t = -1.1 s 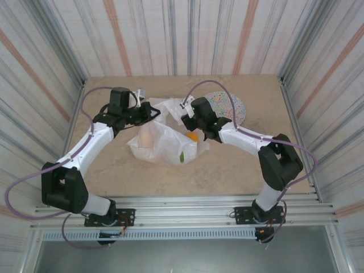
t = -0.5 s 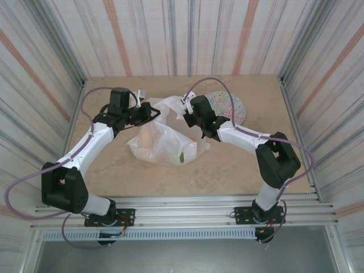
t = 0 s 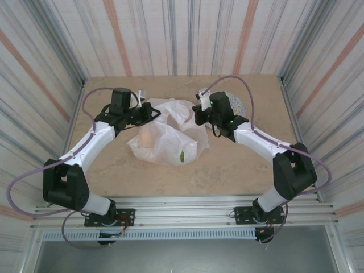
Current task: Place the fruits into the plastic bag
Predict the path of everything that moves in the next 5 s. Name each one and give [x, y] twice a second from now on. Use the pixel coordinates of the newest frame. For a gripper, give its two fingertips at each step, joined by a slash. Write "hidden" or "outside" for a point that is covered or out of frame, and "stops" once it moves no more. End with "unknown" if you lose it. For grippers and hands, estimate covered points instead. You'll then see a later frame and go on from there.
white plastic bag: [169, 133] [167, 134] [167, 134] [168, 133] [169, 133] [169, 132] [170, 129] [171, 125] [169, 114] [166, 104] [163, 106]
orange fruit: hidden hidden hidden hidden [190, 143] [190, 143] [191, 141] [192, 139] [186, 125] [175, 117] [163, 119]
robot's left gripper: [160, 113]/[160, 113] [160, 113]/[160, 113] [160, 113]/[160, 113] [160, 114]/[160, 114] [139, 115]/[150, 112] [163, 151]/[177, 160] [179, 150]/[190, 159] [187, 147]/[187, 147] [157, 115]/[157, 115] [128, 95]/[128, 95] [123, 97]/[123, 97]
robot's right gripper: [193, 109]/[193, 109] [175, 124]/[191, 111] [179, 118]/[192, 106] [186, 110]/[187, 109] [186, 112]/[186, 112] [189, 112]/[189, 112] [189, 111]/[189, 111] [191, 109]/[191, 109] [190, 89]/[190, 89] [186, 61]/[186, 61] [182, 70]/[182, 70]

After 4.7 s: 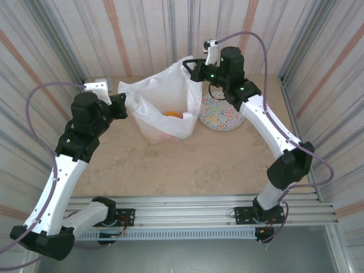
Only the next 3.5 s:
orange fruit: [172, 117] [159, 121] [157, 124] [156, 126] [155, 129] stops
robot's left gripper: [124, 95]/[124, 95] [129, 102]/[129, 102] [133, 109]/[143, 109] [103, 111]/[123, 110] [97, 133]/[116, 124] [97, 126]/[117, 121] [105, 131]/[124, 129] [109, 129]/[128, 128]
robot's right gripper: [184, 63]/[184, 63] [183, 68]/[183, 68] [185, 74]/[192, 75] [212, 71]/[229, 72] [247, 117]/[267, 123] [245, 126]/[265, 129] [245, 127]/[263, 129] [244, 124]/[263, 127]

